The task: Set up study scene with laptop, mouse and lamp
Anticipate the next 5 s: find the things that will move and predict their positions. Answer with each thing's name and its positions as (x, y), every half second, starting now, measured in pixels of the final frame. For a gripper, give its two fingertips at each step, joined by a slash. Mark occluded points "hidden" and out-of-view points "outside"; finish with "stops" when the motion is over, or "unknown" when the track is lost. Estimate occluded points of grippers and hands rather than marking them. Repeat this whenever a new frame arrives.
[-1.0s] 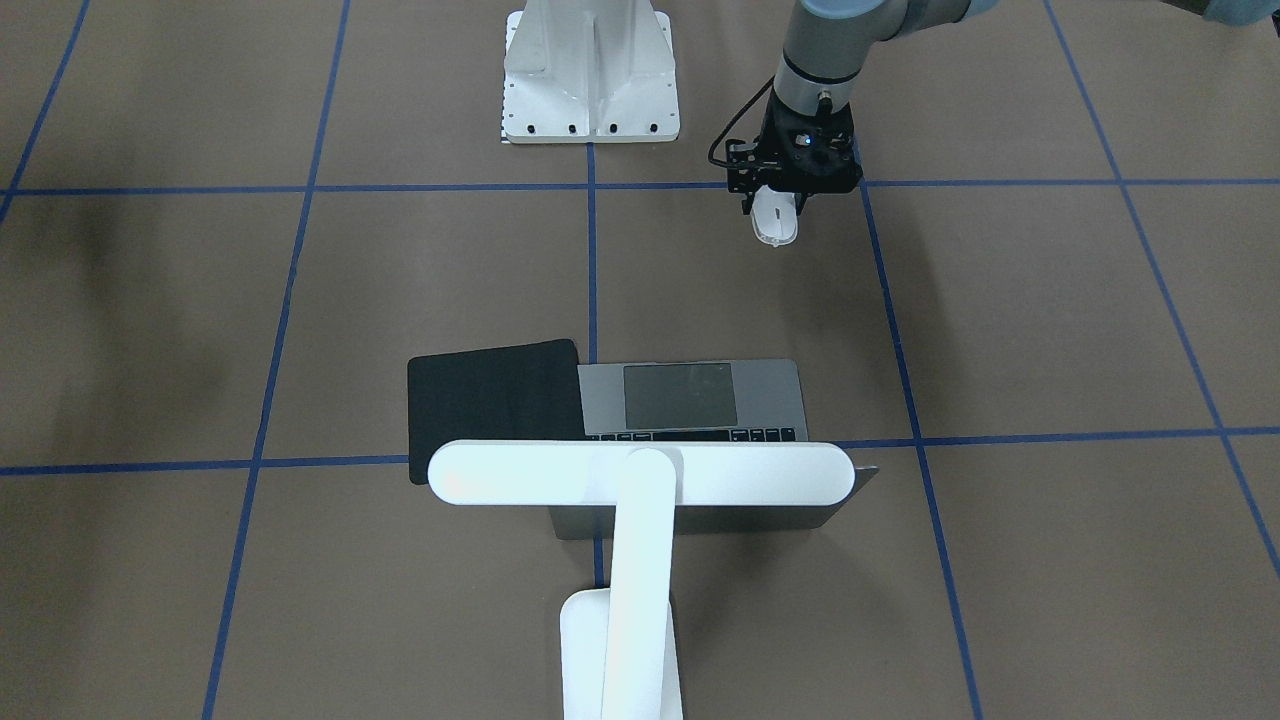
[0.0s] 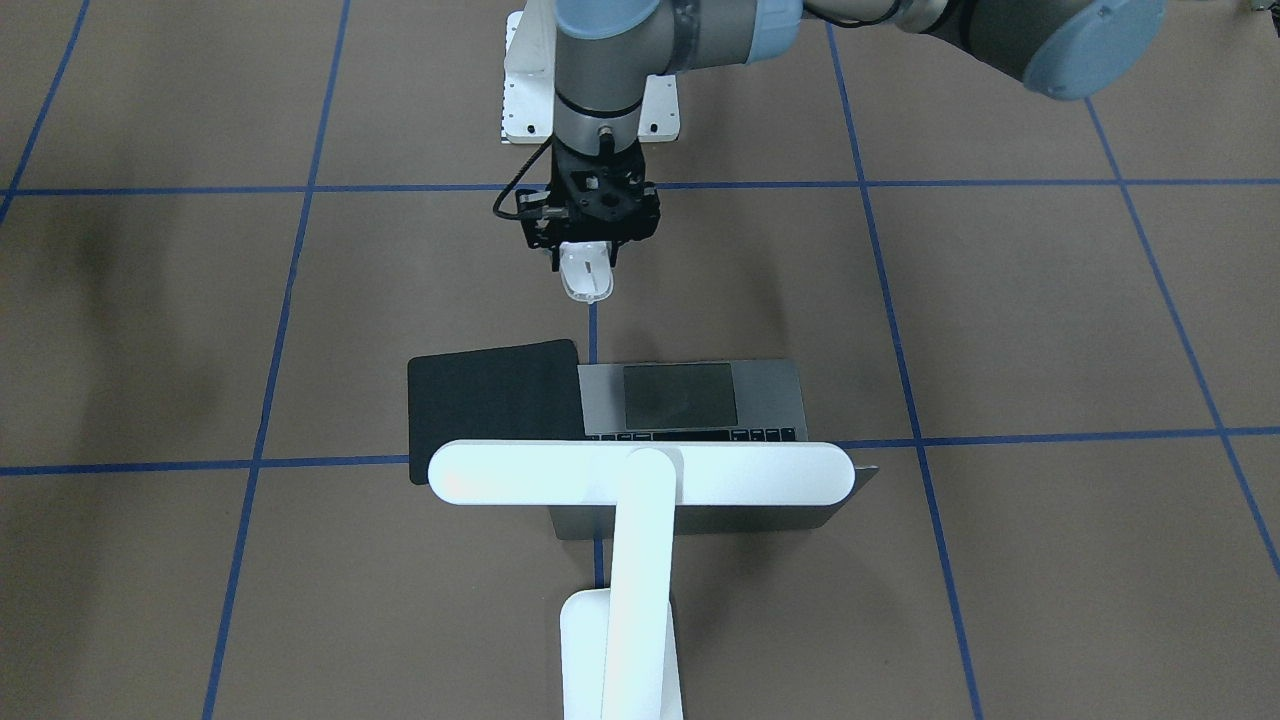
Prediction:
white computer mouse: (586, 270) (554, 309) (522, 348) (499, 379) (502, 389) (505, 399) stops
robot's left gripper: (603, 267)/(555, 270) (530, 345)/(481, 352) (519, 363)/(472, 370) (525, 384)/(479, 391) (531, 386)/(474, 395) (543, 363)/(469, 368) (688, 264)/(609, 263) (879, 252)/(799, 257) (1132, 304)/(1043, 307) outside/(1259, 346) outside

